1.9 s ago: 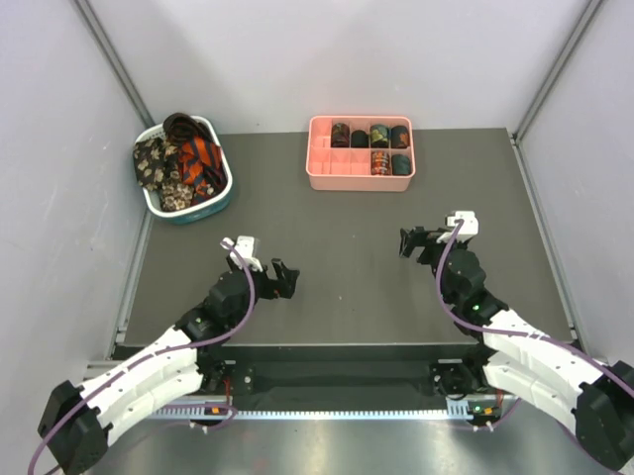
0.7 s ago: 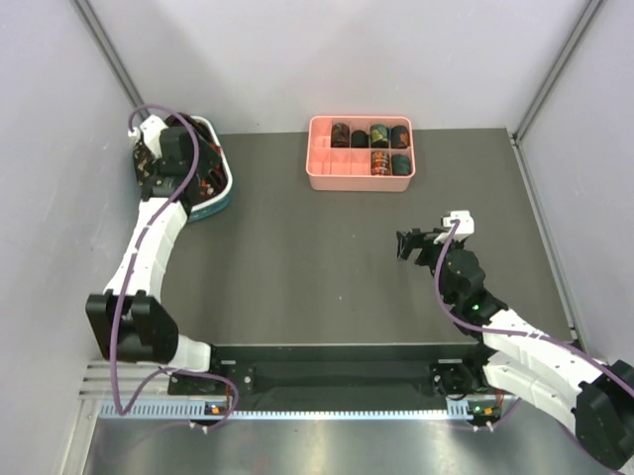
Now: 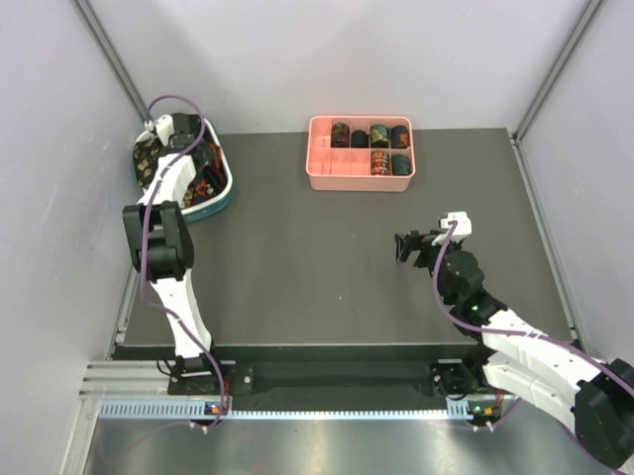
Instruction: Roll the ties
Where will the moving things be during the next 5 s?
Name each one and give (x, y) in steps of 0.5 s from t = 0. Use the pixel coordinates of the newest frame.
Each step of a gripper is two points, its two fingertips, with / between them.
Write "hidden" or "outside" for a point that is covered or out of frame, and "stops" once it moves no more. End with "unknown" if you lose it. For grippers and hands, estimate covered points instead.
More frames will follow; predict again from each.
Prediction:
orange and navy striped tie: (201, 162) (201, 162) (197, 157) (187, 147) (259, 146) (347, 236) (349, 239) (350, 240) (350, 240) (344, 237) (345, 232)
robot's left gripper: (180, 178)/(201, 159) (189, 170)/(191, 169) (179, 148)/(179, 148) (164, 115)/(165, 114) (256, 91)/(256, 91) (278, 187)/(305, 174) (272, 247)/(299, 240) (272, 262)/(297, 260) (278, 263)/(301, 262) (312, 253)/(337, 259) (341, 183)/(364, 204)
robot's right gripper: (397, 233)/(431, 230) (396, 234)/(429, 231) (395, 235)/(429, 231) (395, 235)/(428, 231) (395, 235)/(427, 231) (394, 235)/(428, 231) (398, 236)/(422, 235) (412, 240)/(435, 245) (420, 254)/(421, 254) (385, 237)/(386, 236) (373, 197)/(374, 196)

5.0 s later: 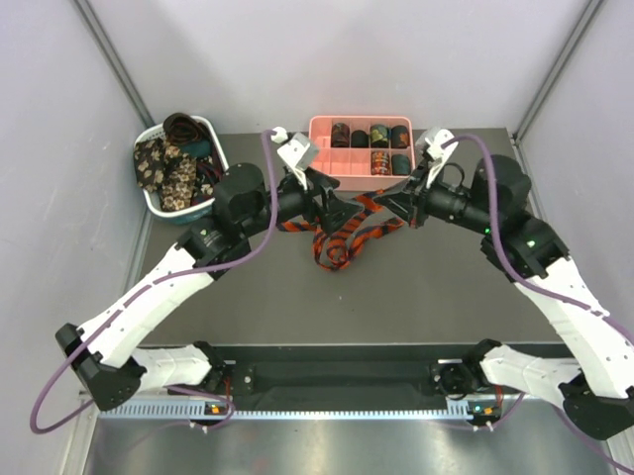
orange and navy striped tie: (346, 232) (364, 254) (363, 259) (336, 262) (319, 278) (318, 290) (317, 297) stops
robot's left gripper: (340, 183)/(363, 205) (355, 191)/(367, 222) (381, 217)/(382, 220) (346, 179)/(347, 180) (289, 238)/(290, 238) (267, 256)/(268, 257) (263, 263)/(264, 263) (261, 265)/(261, 265) stops
robot's right gripper: (374, 196)/(374, 195) (374, 210)/(374, 208) (367, 206)/(367, 203) (371, 241)/(389, 210) (355, 260)/(376, 254) (351, 249)/(365, 248) (354, 242)/(359, 242) (352, 241)/(362, 242) (365, 246)/(366, 246) (370, 258)/(379, 260) (389, 251)/(405, 255)

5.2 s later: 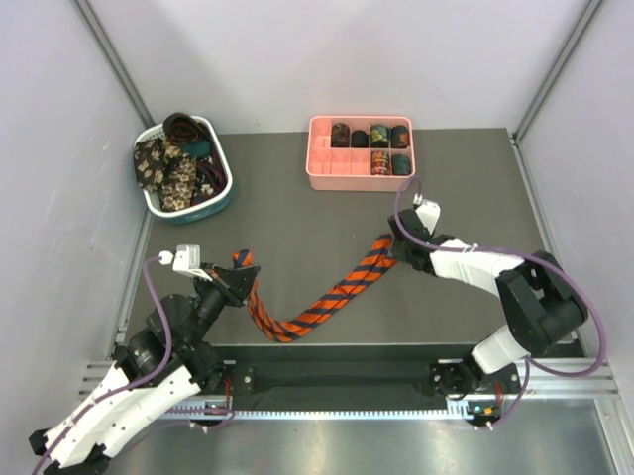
orange and navy striped tie: (317, 299) (318, 298) (319, 298) (319, 297) (318, 296) (321, 293) (337, 284) (370, 256) (388, 238) stops
robot's left gripper: (258, 265)/(258, 265) (257, 266)/(258, 266) (257, 267)/(258, 267) (256, 266)/(257, 266) (257, 267)/(258, 267) (257, 268)/(258, 268) (249, 269)/(269, 269) (253, 269)/(281, 268) (274, 274)/(303, 276) (279, 270)/(308, 273) (276, 266)/(305, 270)
robot's right gripper: (397, 249)/(411, 253) (394, 245)/(405, 249) (404, 245)/(404, 245) (402, 243)/(418, 248) (397, 244)/(412, 249) (399, 241)/(400, 242) (426, 227)/(427, 227) (478, 167)/(492, 180) (460, 191)/(475, 201) (438, 193)/(455, 202) (435, 196)/(442, 201)

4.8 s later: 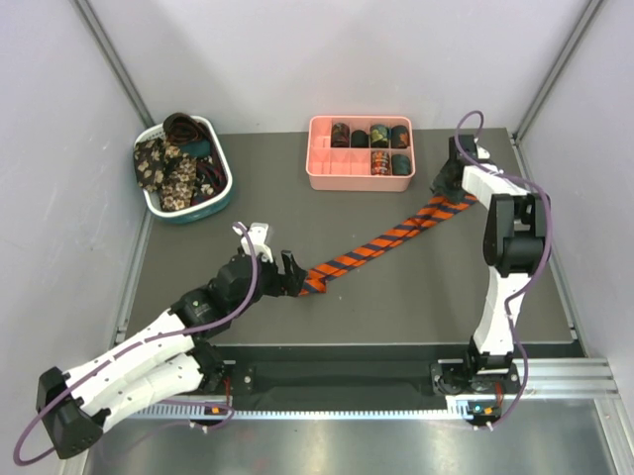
orange and navy striped tie: (388, 238) (388, 238) (388, 238) (388, 238) (388, 238) (389, 234) (389, 230) (391, 226) (397, 219) stops
robot's left gripper: (278, 267)/(306, 271) (276, 265)/(305, 270) (278, 266)/(306, 270) (283, 272)/(311, 277) (289, 271)/(317, 275) (286, 268)/(314, 273) (285, 268)/(314, 273) (289, 267)/(318, 273) (290, 263)/(319, 267) (271, 262)/(297, 258) (273, 261)/(298, 260)
robot's right gripper: (434, 193)/(446, 201) (442, 199)/(442, 199) (450, 208)/(451, 208) (437, 205)/(463, 219) (431, 206)/(458, 223) (425, 205)/(441, 219) (430, 208)/(432, 210) (444, 196)/(444, 197) (446, 185)/(463, 199) (377, 235)/(394, 238) (337, 264)/(351, 266)

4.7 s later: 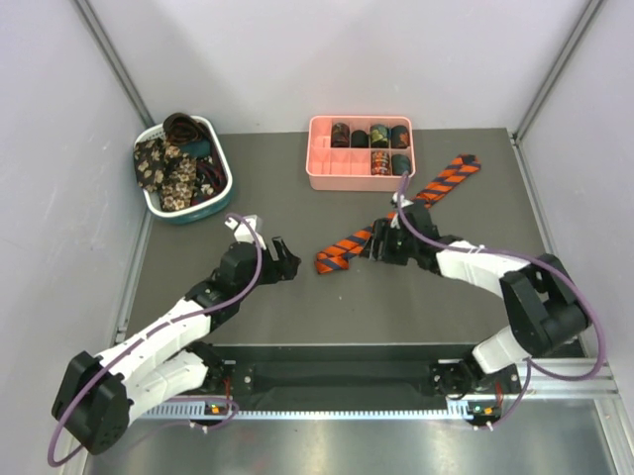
orange and navy striped tie: (400, 217) (399, 217) (396, 218) (391, 220) (387, 222) (386, 223) (386, 223) (383, 224) stops
robot's left gripper: (273, 262)/(299, 259) (273, 261)/(297, 261) (268, 259)/(293, 259) (252, 266)/(278, 259) (266, 270)/(287, 265) (278, 266)/(288, 265) (287, 269)/(288, 269) (272, 263)/(278, 262) (243, 263)/(267, 253) (216, 277)/(238, 253) (212, 271)/(227, 242)
robot's right gripper: (360, 254)/(378, 257) (335, 265)/(342, 266) (301, 260)/(305, 259) (295, 270)/(310, 264) (318, 275)/(325, 273) (318, 274)/(320, 273) (314, 270)/(316, 270) (309, 271)/(319, 268) (290, 280)/(319, 265) (268, 284)/(291, 265) (266, 286)/(287, 269)

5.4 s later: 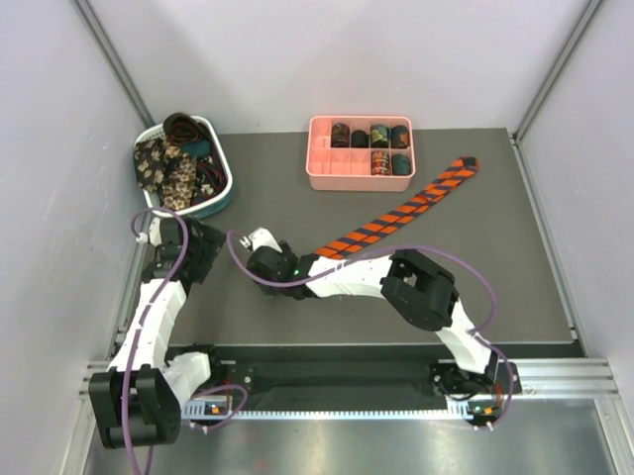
orange and navy striped tie: (381, 225) (385, 223) (389, 221) (394, 219) stops
robot's left gripper: (209, 265)/(224, 236) (212, 261)/(227, 234) (219, 258)/(235, 232) (240, 263)/(258, 242) (252, 264)/(274, 252) (252, 266)/(275, 261) (272, 265)/(297, 269) (281, 256)/(305, 265) (292, 261)/(316, 274) (300, 263)/(319, 278) (307, 259)/(320, 270)
robot's right gripper: (268, 285)/(287, 270) (277, 282)/(288, 274) (284, 281)/(285, 280) (294, 283)/(295, 282) (296, 277)/(297, 277) (299, 269)/(300, 268) (309, 263)/(309, 263) (320, 260)/(320, 260) stops

